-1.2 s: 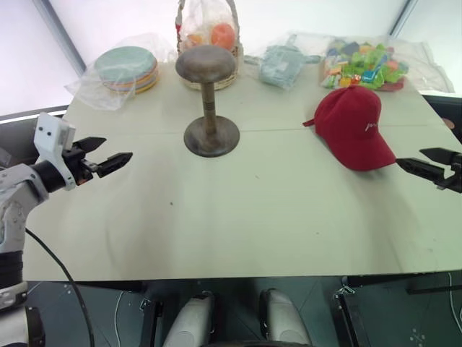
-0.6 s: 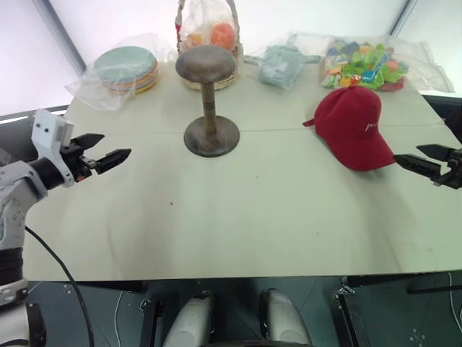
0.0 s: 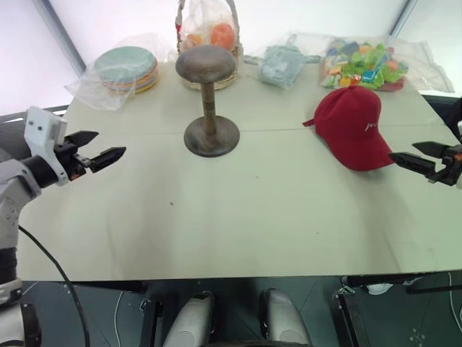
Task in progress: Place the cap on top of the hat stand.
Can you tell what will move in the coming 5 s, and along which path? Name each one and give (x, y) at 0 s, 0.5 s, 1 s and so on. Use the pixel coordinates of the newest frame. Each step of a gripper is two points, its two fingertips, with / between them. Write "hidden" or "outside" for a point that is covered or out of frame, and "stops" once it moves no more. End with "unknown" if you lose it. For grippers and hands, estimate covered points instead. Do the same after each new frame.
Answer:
red baseball cap: (352, 128) (352, 128) (345, 124) (341, 122) (340, 118) hidden hidden (204, 13) (181, 62) (179, 79) (182, 90)
left gripper: (99, 133)/(126, 147) (153, 127)/(170, 150) (183, 131)/(196, 158) (179, 134)/(194, 158) (171, 133)/(188, 157) (143, 110)/(163, 135) (105, 79)/(128, 103) (84, 72)/(111, 93) (85, 77)/(113, 95) (91, 80)/(117, 97) (95, 78)/(121, 94)
right gripper: (411, 145)/(388, 155) (408, 131)/(385, 155) (404, 125)/(398, 155) (372, 135)/(381, 160) (349, 142)/(355, 154) outside outside (219, 36)/(220, 42) (188, 95)/(190, 100) (175, 116)/(178, 121) (174, 124)/(176, 134)

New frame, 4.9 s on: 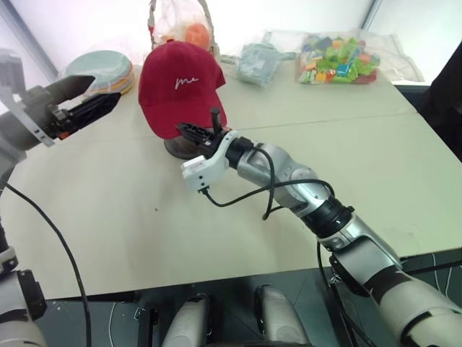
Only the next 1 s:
red baseball cap: (181, 88) (186, 95) (189, 101)
left gripper: (95, 77)/(121, 93) (95, 81)/(120, 96) (100, 86)/(123, 100)
right gripper: (175, 125)/(178, 129) (167, 119)/(170, 150) (218, 81)/(208, 134)

